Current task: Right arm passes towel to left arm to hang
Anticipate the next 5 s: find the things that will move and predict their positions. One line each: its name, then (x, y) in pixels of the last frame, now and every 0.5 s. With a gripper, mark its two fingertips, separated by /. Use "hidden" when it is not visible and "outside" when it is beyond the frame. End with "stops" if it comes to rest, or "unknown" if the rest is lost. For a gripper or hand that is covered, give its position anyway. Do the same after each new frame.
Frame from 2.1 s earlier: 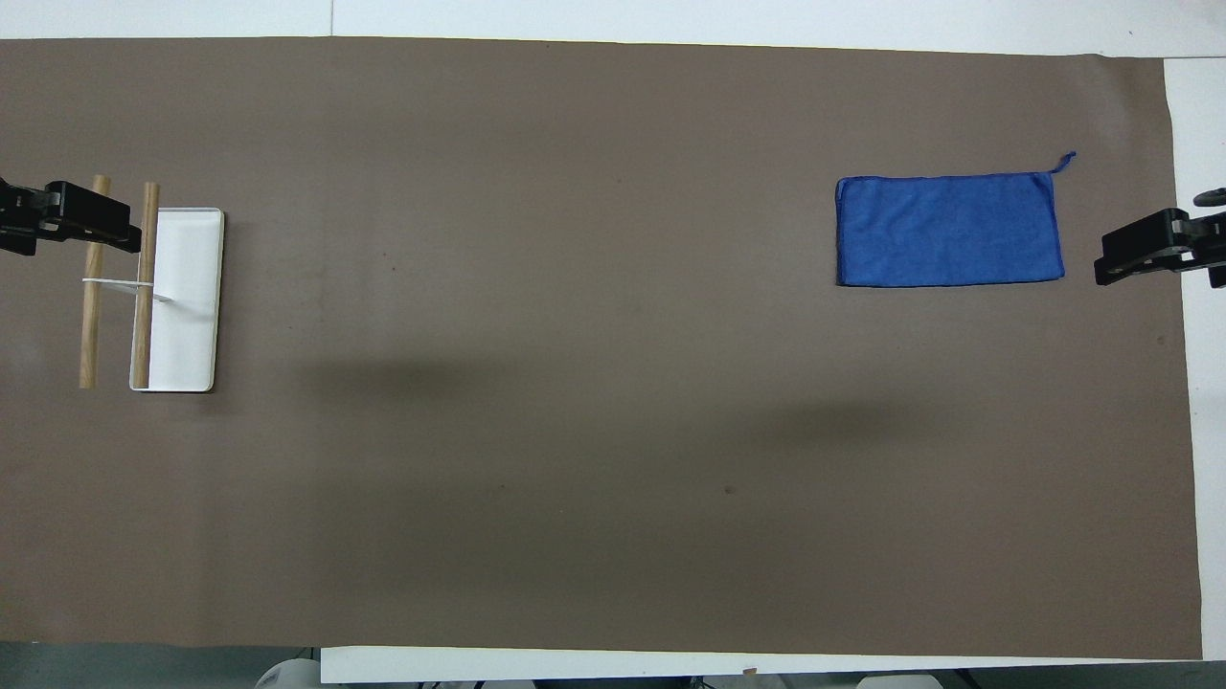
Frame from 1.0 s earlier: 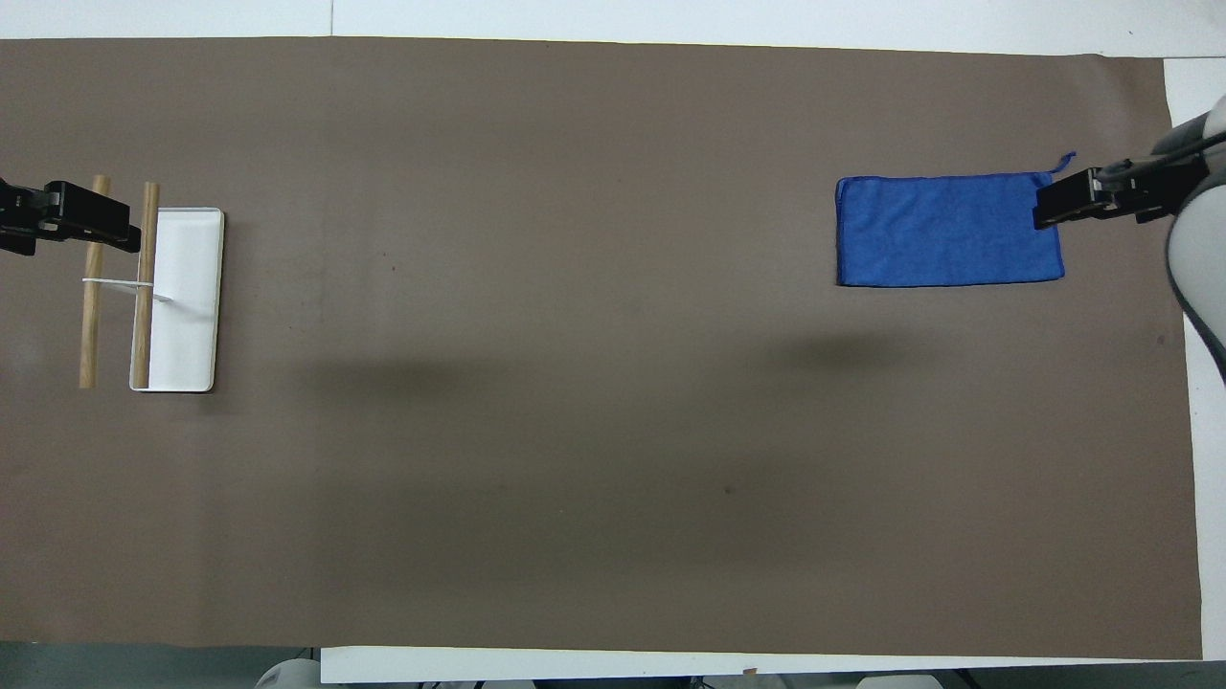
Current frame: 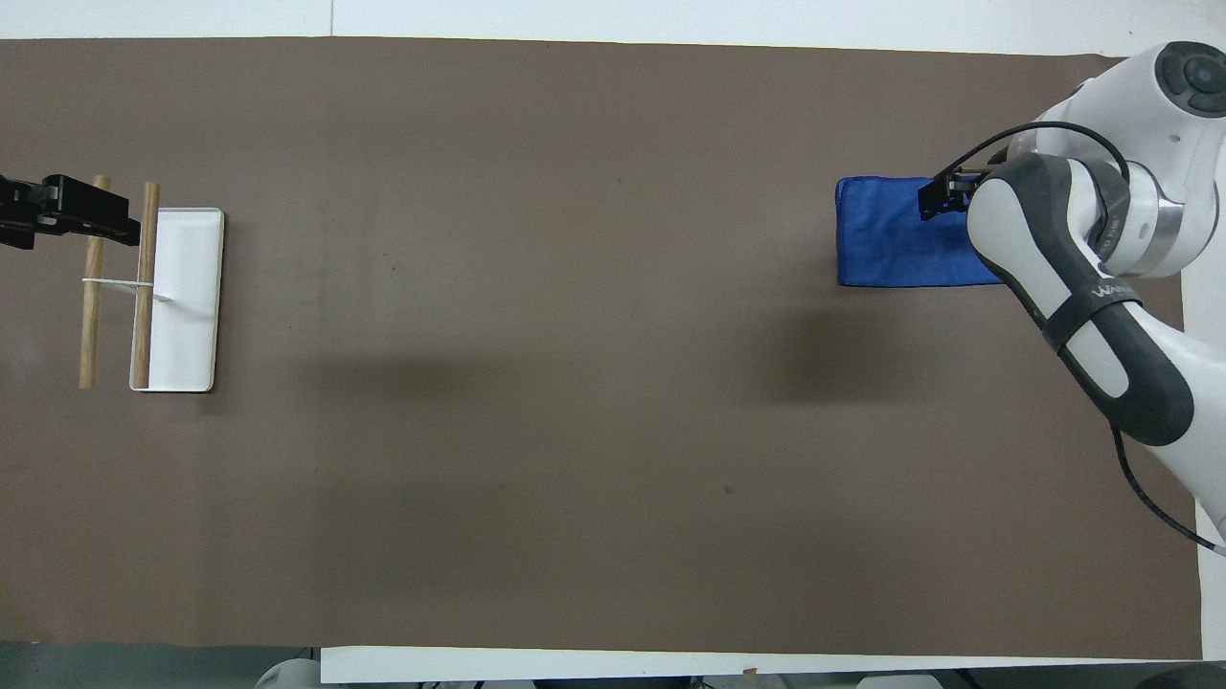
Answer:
blue towel: (950, 230) (950, 230) (950, 230) (948, 231) (912, 232) (762, 229) (575, 228) (456, 216) (426, 214) stops
robot's left gripper: (124, 232)/(25, 236) (124, 226)/(24, 235) (123, 226)/(24, 235) (124, 226)/(24, 235) (124, 227)/(25, 236) (126, 224)/(27, 237) (144, 129)/(97, 214) (224, 104)/(218, 198) (276, 98)/(278, 192) (323, 107)/(327, 201) (358, 133)/(360, 222)
robot's right gripper: (990, 215)/(923, 215) (977, 221)/(917, 225) (973, 232)/(917, 238) (955, 235)/(934, 237) (932, 223)/(929, 224) (753, 203)/(750, 201) (584, 180)/(582, 176) (481, 176)/(480, 171) (455, 177)/(454, 172) stops

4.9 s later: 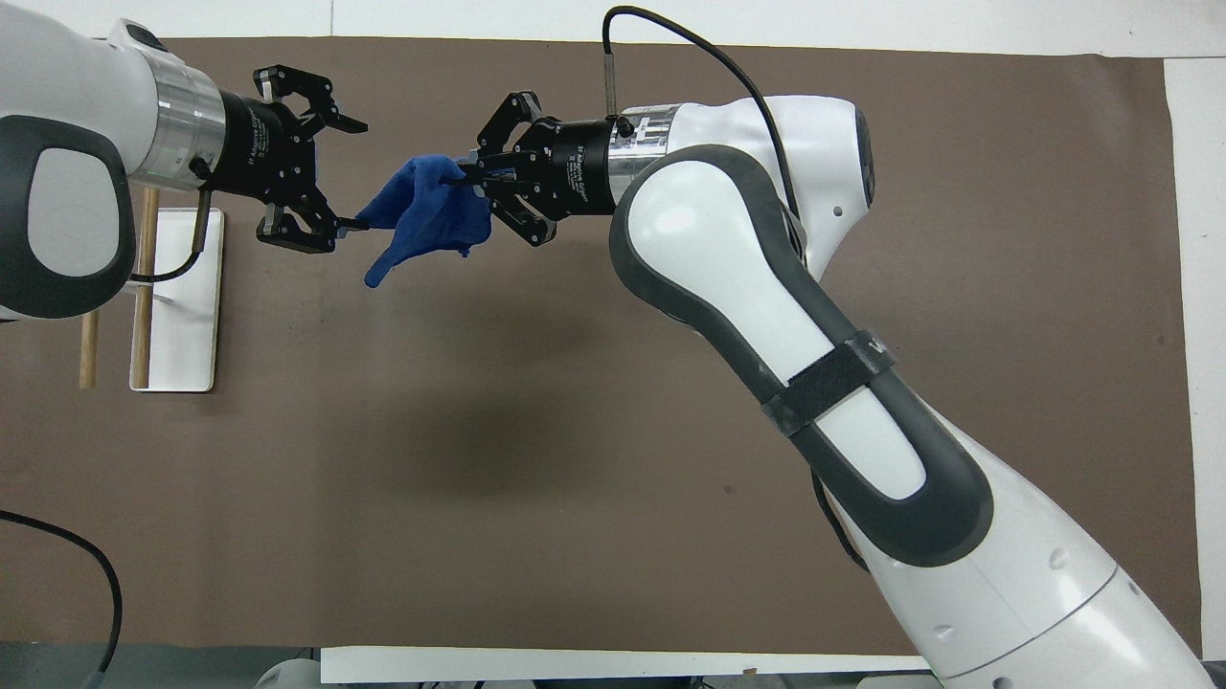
blue towel: (427, 214) (427, 214) (431, 213) (434, 208) (433, 204) (402, 188) (276, 146) (201, 161) (172, 183) (123, 224) (107, 230)
robot's left gripper: (354, 129)/(356, 219) (369, 131)/(374, 220) (395, 132)/(404, 218) (414, 167)/(416, 193) (407, 168)/(407, 171) (360, 139)/(360, 143) (237, 107)/(238, 110) (93, 104)/(96, 106) (110, 149)/(112, 151) (16, 189)/(19, 191) outside
robot's right gripper: (455, 176)/(454, 171) (455, 176)/(454, 171) (455, 176)/(454, 171) (455, 176)/(454, 171) (455, 176)/(454, 171) (455, 188)/(450, 160) (600, 208)/(547, 139) (933, 196)/(843, 177) (1193, 246)/(1075, 229) outside/(1162, 251) outside/(1137, 261)

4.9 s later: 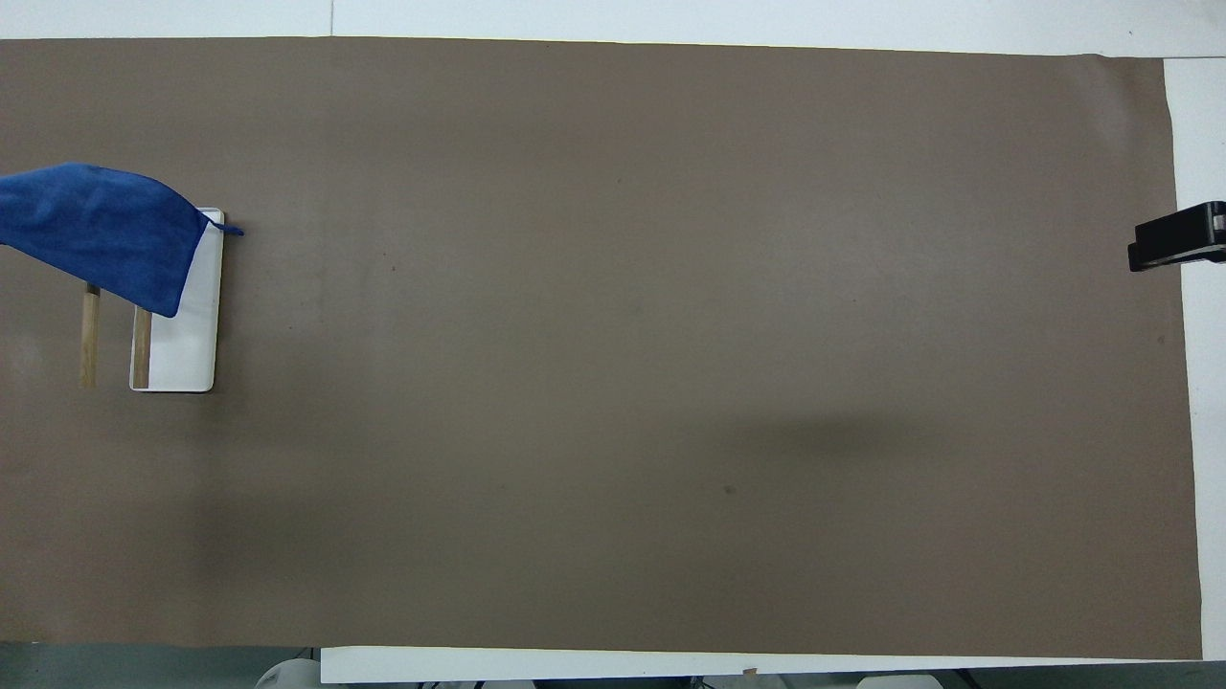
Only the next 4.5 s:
blue towel: (107, 230) (109, 235) (114, 239) (117, 241) (121, 244) (139, 242) stops
robot's left gripper: outside outside outside outside outside outside/(0, 301) outside/(4, 287) (148, 193)/(113, 272) (148, 233)/(61, 272) (125, 262)/(24, 269)
robot's right gripper: outside/(1140, 256) outside/(1125, 287) outside/(1122, 302) outside/(1121, 303) outside/(1121, 303) outside/(1121, 303) outside/(1123, 303) outside/(1123, 303) outside/(1114, 301) outside/(1113, 301)

